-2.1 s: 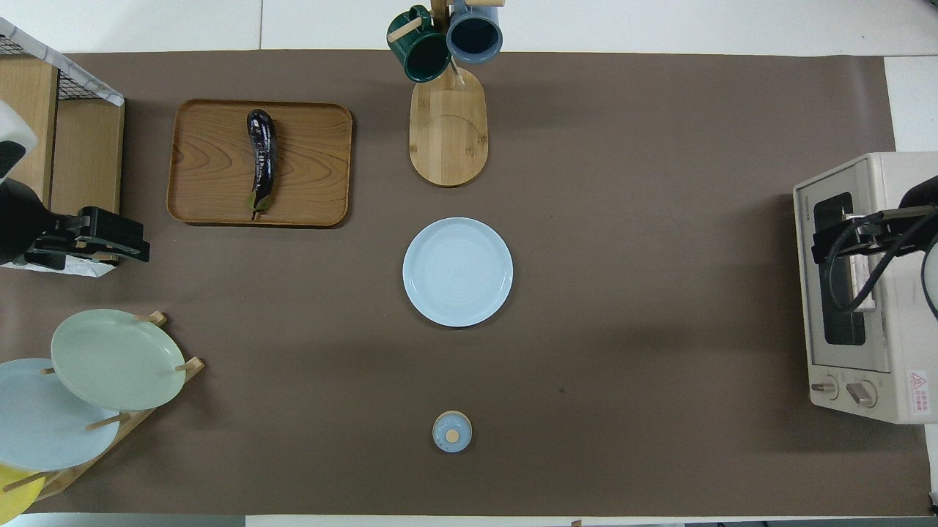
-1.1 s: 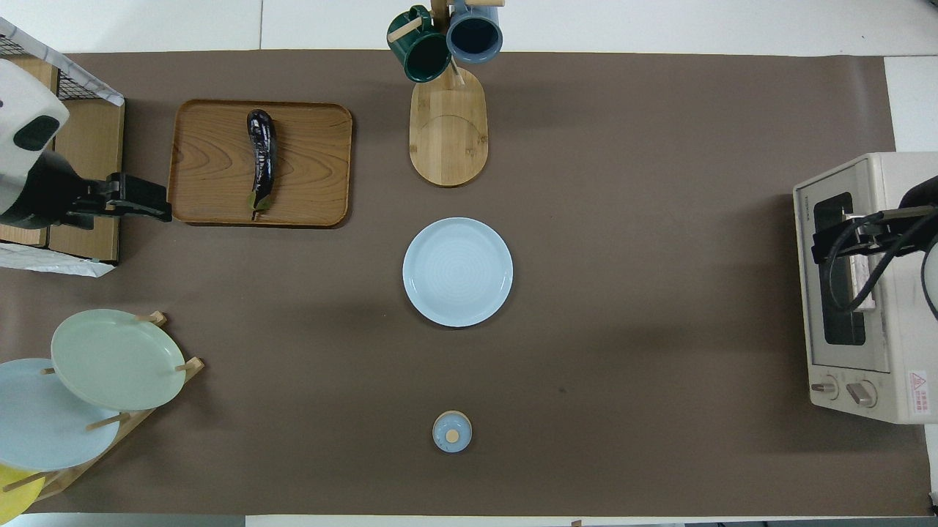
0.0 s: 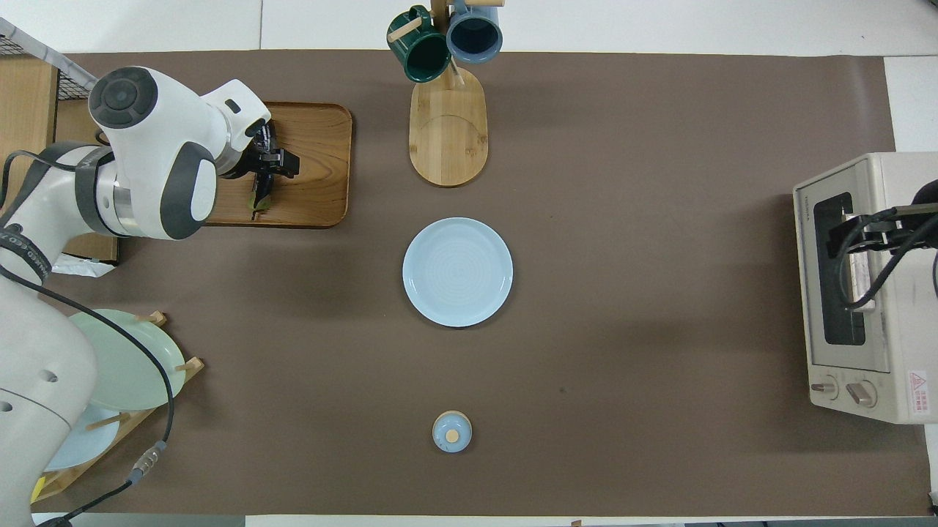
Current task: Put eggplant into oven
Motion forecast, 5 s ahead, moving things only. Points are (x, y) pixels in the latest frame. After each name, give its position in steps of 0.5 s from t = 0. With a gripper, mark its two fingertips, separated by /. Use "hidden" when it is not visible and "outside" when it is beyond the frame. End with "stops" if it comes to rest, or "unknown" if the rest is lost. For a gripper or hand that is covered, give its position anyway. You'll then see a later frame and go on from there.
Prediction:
dark purple eggplant: (262, 161) (262, 161) (263, 161) (268, 158) (336, 193) (424, 247) (459, 269) (468, 271) stops
oven door with glass window: (840, 268) (840, 268) (840, 268) (840, 268) (829, 267) (799, 268) (774, 271) (762, 275) stops
robot's left gripper: (286, 169)/(235, 169) (289, 172)/(239, 169) (275, 174)/(255, 172) (276, 168)/(260, 168) (337, 193)/(318, 194) (441, 262)/(423, 262) (459, 274)/(442, 275) (468, 270)/(428, 271) (398, 223)/(340, 230) (224, 191)/(161, 197) (178, 232)/(104, 235)
robot's right gripper: (901, 246)/(835, 250) (851, 260)/(847, 260) (852, 263)/(852, 263) (852, 263)/(851, 263) (842, 264)/(841, 265) (761, 268)/(761, 268) (714, 270)/(714, 270) (697, 275)/(696, 275) (669, 263)/(652, 265) (534, 265)/(491, 267) (438, 266)/(383, 265)

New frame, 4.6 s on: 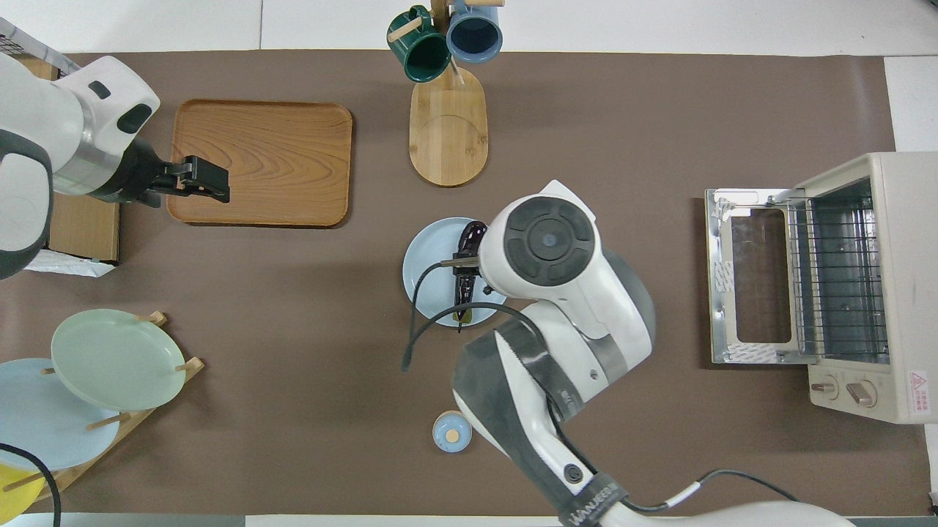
dark purple eggplant: (471, 272) (471, 272) (468, 270) (474, 276) (494, 277) (617, 274) hidden hidden hidden hidden hidden
light blue plate: (457, 271) (457, 271) (457, 271) (461, 275) (478, 277) (604, 272) hidden hidden (857, 266) (857, 266) hidden
robot's left gripper: (207, 199)/(141, 204) (175, 236)/(99, 238) (171, 229)/(95, 231) (172, 244)/(96, 244) stops
robot's right gripper: (507, 265)/(454, 265) (439, 264)/(385, 264) (418, 282)/(391, 285) (413, 285)/(410, 285) (445, 284)/(444, 285) (547, 271)/(546, 271) (683, 269)/(681, 269) (767, 272)/(765, 272) (808, 277)/(806, 277) (807, 281)/(793, 284) (774, 262)/(760, 265)

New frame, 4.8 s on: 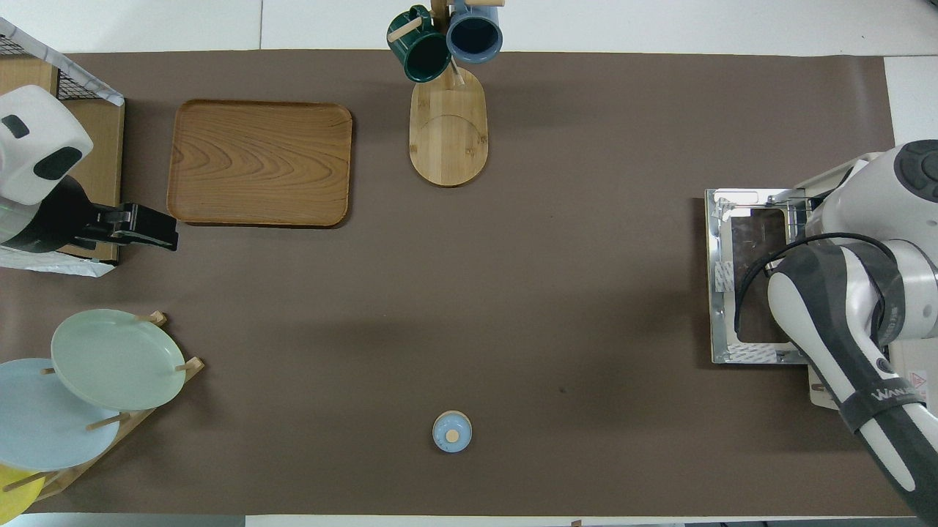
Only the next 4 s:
oven door with glass window: (761, 275) (761, 275) (761, 275) (761, 275) (773, 272) (811, 269) (840, 268) stops
robot's right gripper: (797, 271)/(781, 275) (705, 259)/(705, 259) (683, 267)/(683, 267) (698, 267)/(697, 267) (714, 264)/(714, 265) (812, 254)/(811, 255) (848, 249)/(841, 252) (923, 232)/(854, 251) (920, 243)/(839, 258)

